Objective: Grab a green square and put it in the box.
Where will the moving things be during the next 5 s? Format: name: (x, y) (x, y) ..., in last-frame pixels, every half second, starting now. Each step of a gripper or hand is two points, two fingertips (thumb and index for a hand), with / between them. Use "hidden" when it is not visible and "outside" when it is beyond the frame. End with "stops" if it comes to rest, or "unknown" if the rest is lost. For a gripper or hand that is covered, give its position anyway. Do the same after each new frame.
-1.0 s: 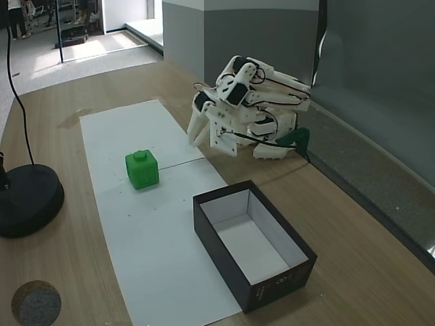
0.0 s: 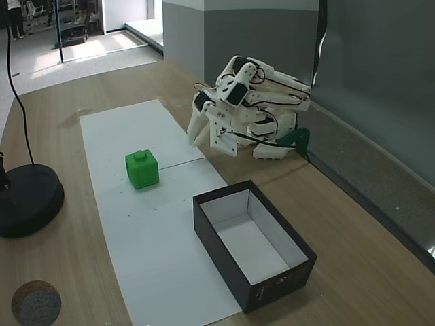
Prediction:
gripper: (191, 146)/(191, 146) (191, 146)/(191, 146) (191, 146)/(191, 146) (176, 138)/(175, 137) (174, 126)/(145, 109) (156, 157)/(119, 160) (154, 160)/(118, 165) (155, 149)/(119, 154) (150, 155)/(117, 161) (155, 151)/(121, 158) (158, 150)/(124, 156)

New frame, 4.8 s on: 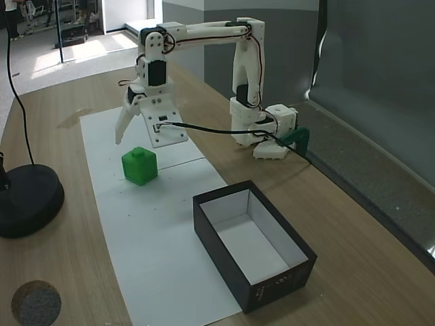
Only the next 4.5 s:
green cube: (139, 166) (140, 166) (142, 166) (139, 129) (192, 168) (246, 206) (262, 246) (273, 263) stops
human hand on the left: outside outside outside outside outside (4, 79)/(2, 84) (12, 65)/(9, 70) (31, 41)/(24, 49) (41, 35)/(33, 48) (25, 52)/(20, 63)
human hand on the right: outside outside outside outside outside (71, 26)/(76, 29) (109, 31)/(114, 34) (141, 37)/(146, 40) (139, 35)/(145, 39) (138, 29)/(144, 33)
gripper: (156, 141)/(121, 146) (157, 159)/(122, 167) (157, 167)/(139, 171) (157, 135)/(136, 138) (271, 156)/(279, 165) (265, 206)/(271, 221) (238, 194)/(239, 212) (177, 70)/(177, 69) (193, 62)/(193, 62) (169, 100)/(169, 100)

